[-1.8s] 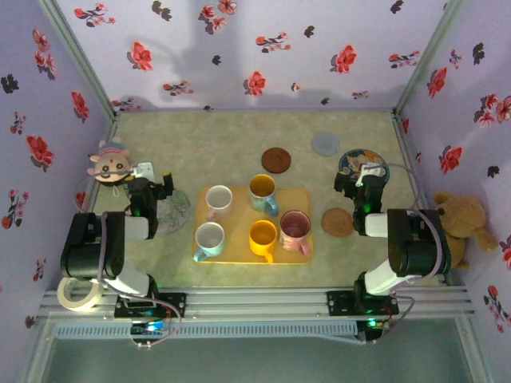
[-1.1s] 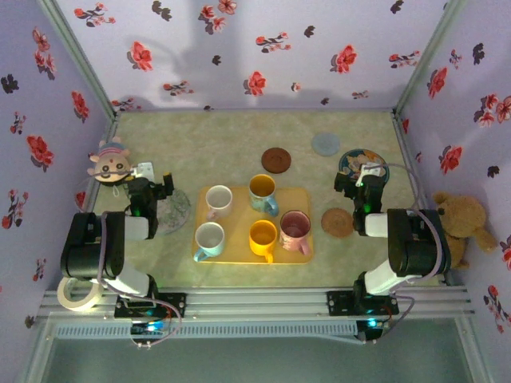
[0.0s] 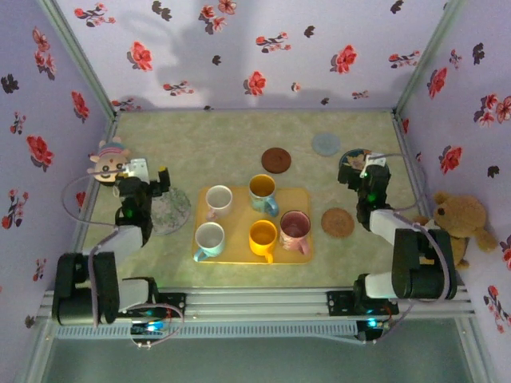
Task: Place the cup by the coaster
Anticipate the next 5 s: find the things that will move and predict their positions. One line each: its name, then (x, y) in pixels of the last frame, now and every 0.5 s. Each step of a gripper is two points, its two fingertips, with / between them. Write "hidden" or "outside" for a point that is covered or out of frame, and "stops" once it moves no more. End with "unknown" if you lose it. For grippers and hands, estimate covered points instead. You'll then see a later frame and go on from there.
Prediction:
green floral coaster: (164, 211) (164, 211) (164, 211) (164, 211) (164, 211) (164, 211) (164, 211) (164, 211) (163, 210) (162, 209) (164, 198)
robot's left gripper: (130, 171)/(160, 168) (124, 162)/(156, 159) (132, 174)/(161, 166) (149, 189)/(175, 179) (164, 196)/(189, 189) (166, 199)/(187, 195) (167, 202)/(189, 197) (170, 202)/(189, 198) (174, 201)/(184, 199) (176, 198)/(177, 198) (179, 183)/(180, 183)
robot's right gripper: (348, 166)/(376, 172) (351, 152)/(379, 159) (327, 156)/(355, 159) (311, 166)/(337, 168) (298, 164)/(322, 165) (282, 156)/(305, 157) (280, 157)/(304, 158) (278, 159)/(302, 159) (281, 157)/(306, 156) (280, 161)/(305, 161) (272, 158)/(296, 157)

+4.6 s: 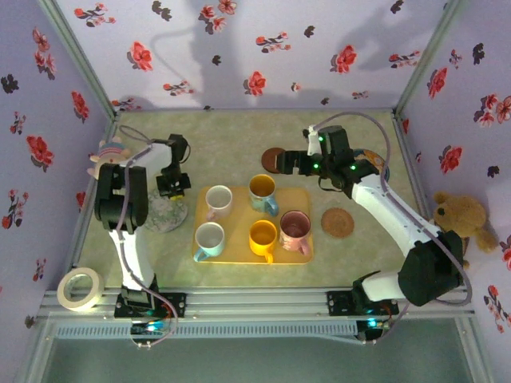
green floral coaster: (162, 209) (165, 195) (167, 182) (170, 170) (172, 165) stops
robot's left gripper: (177, 197)/(177, 197) (179, 180)/(180, 180) (179, 167)/(179, 167) (179, 159)/(179, 159) (181, 154)/(182, 154) (182, 155)/(184, 155) (182, 155)/(185, 154) (177, 152)/(191, 148) (170, 127)/(195, 120) (172, 131)/(200, 130) (173, 148)/(200, 154)
robot's right gripper: (279, 161)/(304, 160) (269, 159)/(293, 158) (252, 160)/(275, 157) (250, 162)/(273, 159) (250, 163)/(273, 160) (251, 165)/(274, 162) (251, 166)/(274, 163) (254, 167)/(278, 163) (263, 162)/(289, 157) (275, 153)/(297, 149) (291, 149)/(299, 148)

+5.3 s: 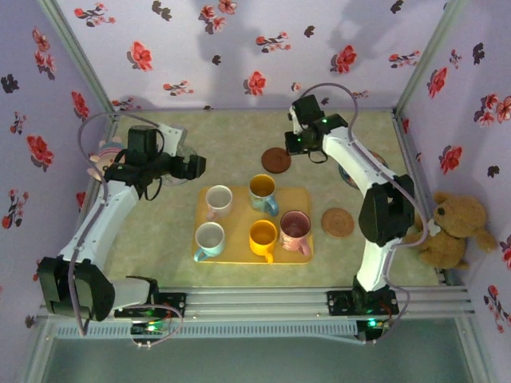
dark brown wooden coaster: (276, 160) (276, 160) (276, 160) (275, 161) (269, 166) (266, 165) (264, 164) (262, 164) (256, 164) (246, 164) (243, 164)
robot's left gripper: (177, 154)/(203, 161) (181, 153)/(206, 160) (182, 154)/(207, 160) (182, 157)/(207, 162) (181, 158)/(206, 163) (177, 160)/(202, 164) (177, 160)/(202, 164) (177, 161)/(202, 164) (177, 163)/(202, 166) (175, 164)/(201, 167) (175, 155)/(200, 158)
robot's right gripper: (293, 148)/(294, 148) (290, 150)/(291, 150) (286, 153)/(287, 153) (283, 155)/(283, 155) (267, 159)/(267, 159) (254, 160)/(254, 160) (266, 153)/(267, 153) (271, 162)/(271, 162) (254, 166)/(255, 166) (238, 164)/(239, 164) (235, 153)/(235, 153)

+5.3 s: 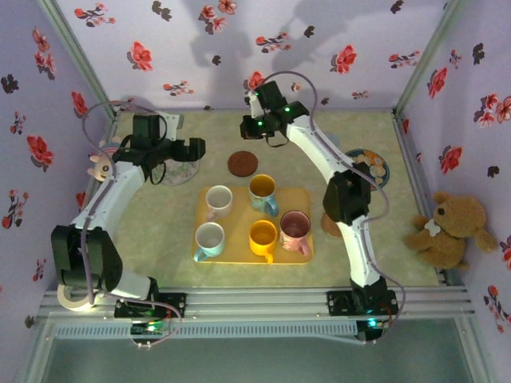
dark brown wooden coaster: (243, 164) (243, 164) (243, 164) (243, 164) (243, 164) (240, 164) (233, 163) (225, 163) (220, 163) stops
robot's left gripper: (176, 143)/(201, 145) (190, 143)/(210, 144) (219, 152)/(226, 153) (236, 158)/(238, 158) (241, 163)/(241, 163) (237, 165)/(237, 165) (224, 164)/(224, 164) (217, 165)/(217, 165) (215, 164)/(216, 164) (213, 154)/(221, 153) (212, 124)/(232, 128)
robot's right gripper: (241, 134)/(242, 134) (262, 147)/(274, 145) (276, 163)/(304, 160) (291, 173)/(320, 172) (293, 176)/(322, 176) (294, 174)/(323, 174) (293, 174)/(322, 175) (293, 175)/(321, 175) (292, 175)/(320, 175) (291, 168)/(320, 168) (303, 162)/(334, 163)

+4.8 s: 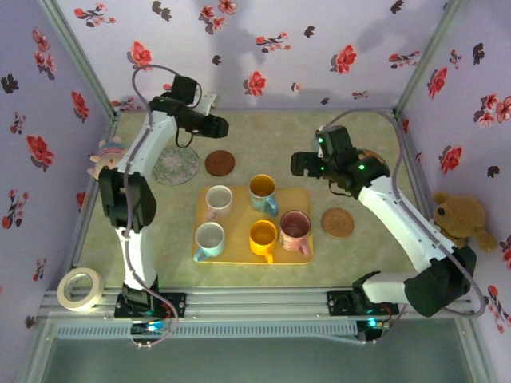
tan woven coaster: (338, 223) (338, 223) (338, 223) (338, 223) (338, 223) (338, 223) (337, 220) (333, 210) (325, 195) (316, 180) (297, 171)
robot's left gripper: (213, 131)/(226, 132) (215, 129)/(237, 138) (213, 153)/(234, 169) (224, 170)/(241, 191) (238, 180)/(252, 204) (247, 183)/(260, 206) (253, 187)/(266, 209) (253, 181)/(268, 203) (251, 171)/(267, 192) (242, 167)/(258, 186) (232, 165)/(249, 183)
robot's right gripper: (298, 162)/(328, 164) (313, 171)/(343, 173) (331, 201)/(354, 205) (339, 222)/(356, 226) (341, 222)/(349, 225) (342, 223)/(342, 223) (340, 222)/(341, 222) (335, 210)/(336, 210) (328, 196)/(329, 197) (319, 181)/(319, 182) (300, 171)/(300, 171)

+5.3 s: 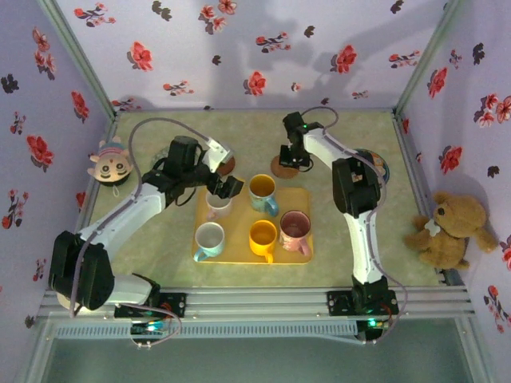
tan woven coaster: (285, 166) (273, 164) (263, 162) (259, 162) stops
robot's left gripper: (225, 163)/(243, 181) (219, 167)/(238, 184) (216, 167)/(235, 184) (215, 170)/(234, 186) (214, 171)/(233, 187) (214, 170)/(233, 187) (214, 170)/(233, 187) (214, 170)/(233, 187) (214, 161)/(234, 178) (212, 152)/(233, 169) (213, 141)/(236, 156)
robot's right gripper: (288, 167)/(288, 167) (275, 164)/(275, 164) (266, 162)/(266, 162) (260, 161)/(260, 161) (258, 161)/(259, 162) (258, 162)/(258, 162) (258, 162)/(258, 162) (259, 163)/(259, 163) (259, 160)/(259, 160) (261, 143)/(261, 143) (279, 132)/(279, 132)

